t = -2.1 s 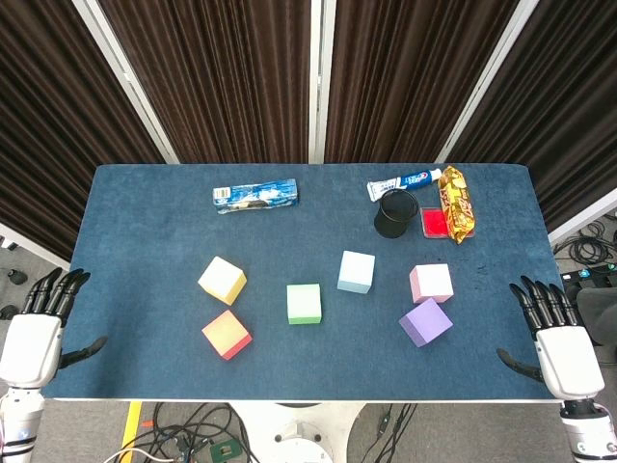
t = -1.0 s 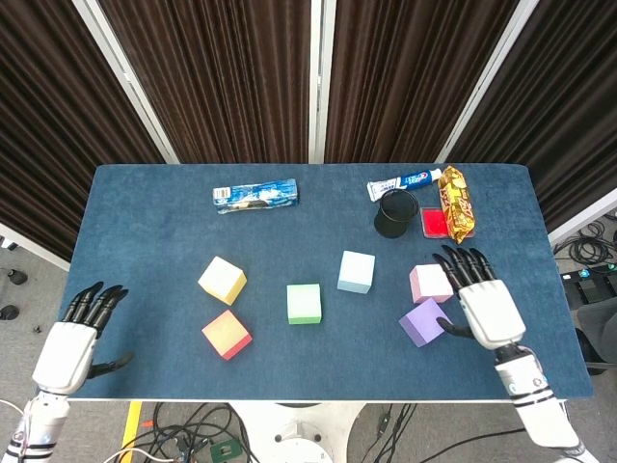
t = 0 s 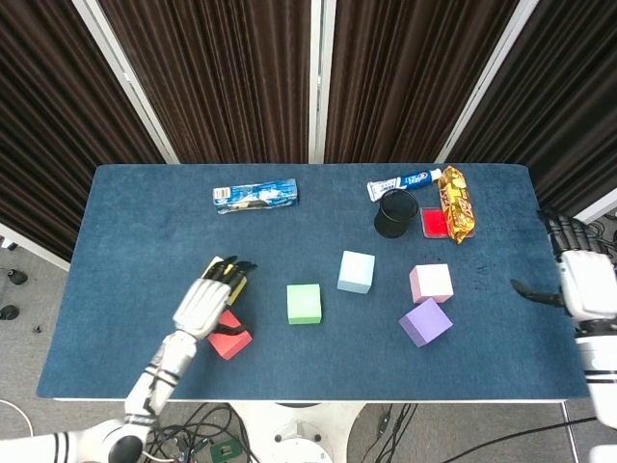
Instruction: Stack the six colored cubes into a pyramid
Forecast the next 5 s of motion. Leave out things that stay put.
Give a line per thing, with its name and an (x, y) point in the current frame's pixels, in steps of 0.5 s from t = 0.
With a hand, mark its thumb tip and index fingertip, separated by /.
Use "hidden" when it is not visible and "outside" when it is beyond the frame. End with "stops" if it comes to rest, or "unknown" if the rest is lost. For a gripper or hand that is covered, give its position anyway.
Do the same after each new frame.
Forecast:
green cube: (304, 304) (304, 304) (305, 304) (298, 293) (290, 284) stops
left robot hand: (246, 328)/(256, 265) (287, 328)/(294, 268) (299, 322)/(303, 262) (292, 310)/(296, 252) (282, 300)/(291, 243) (280, 300)/(291, 243) (271, 298)/(282, 242) (210, 301)/(213, 237) (122, 306)/(105, 242) (84, 313)/(56, 253) (74, 317)/(46, 255)
right robot hand: (511, 281)/(538, 210) (535, 281)/(568, 211) (544, 281)/(575, 215) (543, 281)/(574, 216) (541, 281)/(573, 216) (538, 281)/(569, 218) (533, 283)/(561, 219) (488, 286)/(497, 222) (405, 294)/(397, 233) (363, 291)/(353, 232) (348, 288)/(340, 231)

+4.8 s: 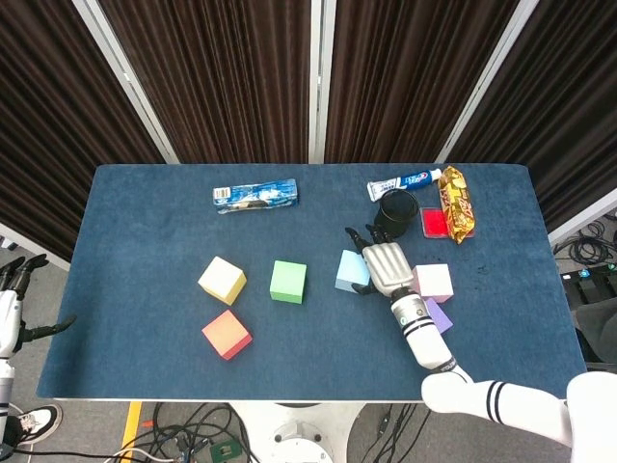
light blue cube: (354, 272) (340, 280) (327, 284) (319, 284) stops
left robot hand: (75, 316)/(47, 255) (73, 318)/(43, 256) (72, 318)/(42, 256) (71, 318)/(41, 256) (70, 321)/(40, 258) (69, 323)/(40, 258) (69, 320)/(40, 257) (86, 314)/(63, 249) (149, 303)/(145, 235) (207, 305)/(199, 241) (229, 300)/(213, 242)
right robot hand: (352, 285)/(345, 228) (339, 294)/(329, 237) (326, 298)/(314, 242) (317, 298)/(306, 242) (317, 301)/(305, 244) (315, 300)/(302, 244) (317, 303)/(301, 246) (331, 298)/(321, 237) (396, 272)/(413, 201) (455, 267)/(485, 191) (481, 266)/(516, 189)
human hand: outside outside outside outside (18, 312)/(29, 301) (21, 299)/(32, 289) (20, 302)/(32, 294) (19, 302)/(30, 295) (17, 298)/(28, 291) (14, 297)/(25, 291) (10, 281)/(20, 277)

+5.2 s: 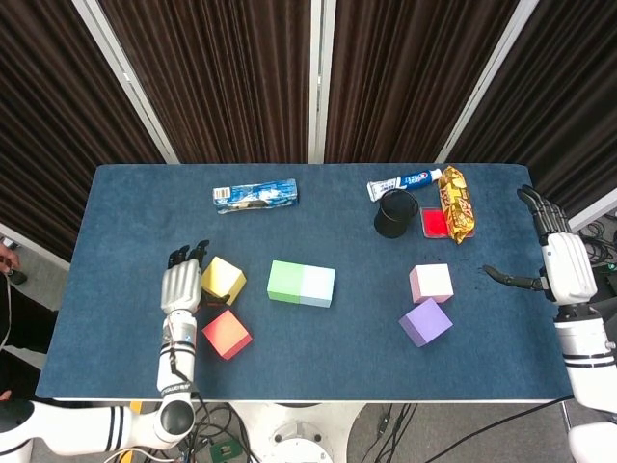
yellow cube: (223, 280) (221, 278) (225, 274) (229, 276) (232, 281) (232, 276) (234, 275) (234, 275) (234, 275) (239, 275) (249, 275)
left robot hand: (229, 296)/(208, 241) (227, 294)/(204, 240) (226, 293)/(218, 233) (224, 296)/(234, 235) (222, 300)/(247, 243) (221, 293)/(250, 239) (214, 293)/(243, 237) (225, 289)/(240, 232) (230, 288)/(242, 232) (236, 289)/(247, 235) (245, 290)/(258, 236)
right robot hand: (483, 266)/(518, 190) (478, 268)/(508, 193) (478, 268)/(508, 193) (481, 269)/(512, 194) (485, 269)/(520, 196) (488, 271)/(522, 200) (486, 272)/(521, 201) (484, 271)/(516, 201) (485, 269)/(517, 201) (486, 269)/(518, 200) (492, 268)/(525, 200)
human hand: (8, 271)/(17, 267) (5, 287)/(16, 282) (10, 326)/(25, 320) outside outside outside outside outside (9, 289)/(22, 287) (5, 292)/(14, 290) (14, 351)/(27, 350)

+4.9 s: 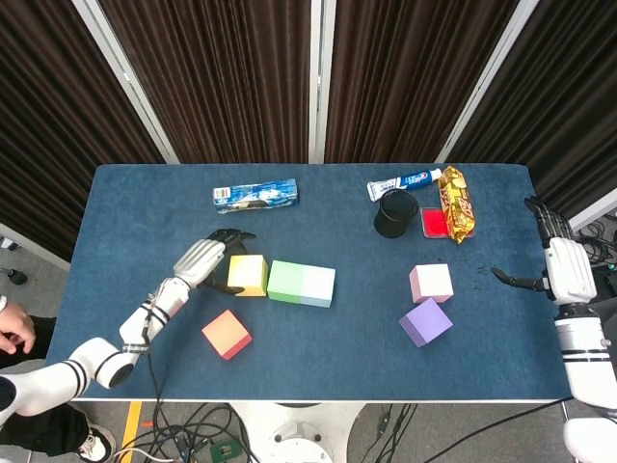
pink cube: (431, 284) (431, 284) (431, 284) (431, 284) (431, 284) (431, 284) (431, 284) (431, 284) (425, 279) (390, 264) (335, 258)
left robot hand: (244, 289)/(255, 235) (248, 291)/(264, 239) (251, 292)/(267, 241) (248, 293)/(265, 242) (219, 288)/(228, 233) (143, 279)/(131, 219) (122, 279)/(102, 218) (115, 286)/(94, 225) (109, 291)/(89, 229) (96, 303)/(72, 239) (79, 322)/(53, 259)
right robot hand: (492, 268)/(524, 200) (494, 269)/(527, 201) (496, 270)/(528, 202) (497, 271)/(529, 204) (497, 279)/(520, 211) (491, 302)/(487, 233) (468, 304)/(455, 240) (445, 299)/(427, 241) (432, 295)/(416, 235) (397, 280)/(383, 216) (340, 274)/(322, 209)
human hand: (14, 351)/(27, 350) outside (12, 306)/(22, 304) (10, 307)/(19, 304) (10, 307)/(19, 303) (9, 306)/(18, 303) (9, 308)/(17, 306) (9, 309)/(19, 307) (10, 296)/(21, 295) (15, 296)/(24, 291) (27, 314)/(34, 307)

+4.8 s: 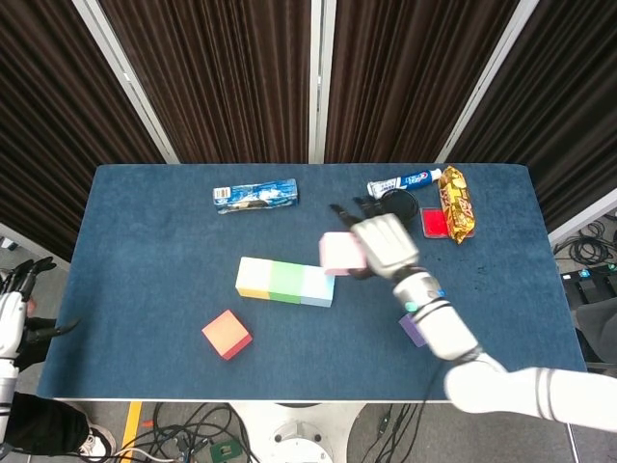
pink cube: (342, 254) (320, 266) (305, 276) stops
left robot hand: (79, 321)/(53, 258) (79, 325)/(53, 261) (78, 327)/(54, 265) (79, 329)/(56, 266) (79, 331)/(57, 268) (79, 332)/(58, 269) (79, 333)/(58, 270) (79, 334)/(58, 271) (94, 341)/(75, 277) (148, 355)/(134, 292) (203, 361)/(189, 299)
right robot hand: (348, 270)/(331, 205) (324, 283)/(306, 219) (307, 292)/(288, 229) (308, 290)/(293, 229) (307, 288)/(293, 226) (307, 288)/(294, 226) (306, 290)/(293, 228) (307, 291)/(294, 230) (327, 277)/(316, 208) (386, 251)/(392, 174) (429, 244)/(444, 165)
human hand: (27, 314)/(34, 307) outside outside (7, 289)/(18, 282) outside outside outside (2, 305)/(7, 299) (4, 313)/(10, 308) (5, 316)/(13, 312) (5, 323)/(14, 318)

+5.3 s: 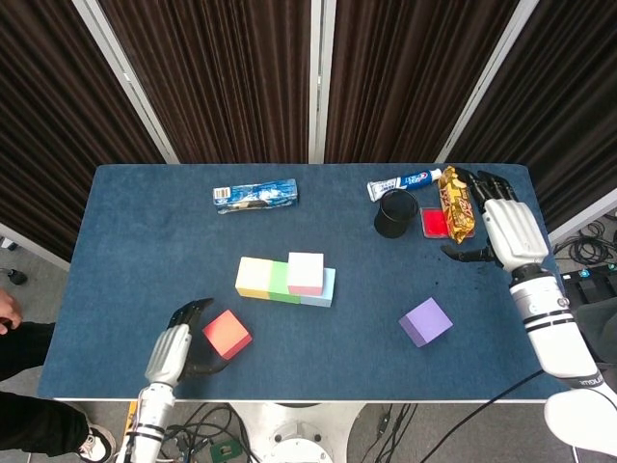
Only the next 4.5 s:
red-orange cube: (227, 335) (225, 332) (219, 320) (158, 289) (164, 275) (203, 277) (229, 273) (240, 271) (248, 273) (252, 271)
left robot hand: (228, 362)/(213, 299) (230, 356)/(211, 295) (221, 340)/(196, 281) (158, 311)/(131, 247) (157, 297)/(151, 227) (191, 295)/(206, 228) (217, 289)/(236, 225) (228, 287)/(247, 223) (235, 288)/(258, 228) (239, 286)/(264, 227)
right robot hand: (442, 247)/(455, 169) (440, 249)/(454, 172) (442, 246)/(457, 171) (444, 248)/(459, 171) (451, 258)/(466, 181) (467, 270)/(483, 192) (477, 275)/(497, 199) (479, 279)/(501, 203) (481, 282)/(504, 206) (483, 281)/(507, 207)
human hand: (5, 332)/(15, 326) (4, 329)/(14, 324) (7, 319)/(16, 315) (6, 315)/(15, 311) (5, 315)/(13, 309) (2, 313)/(8, 306) (2, 314)/(8, 307) (1, 313)/(7, 307) (3, 310)/(10, 304) (3, 302)/(10, 295)

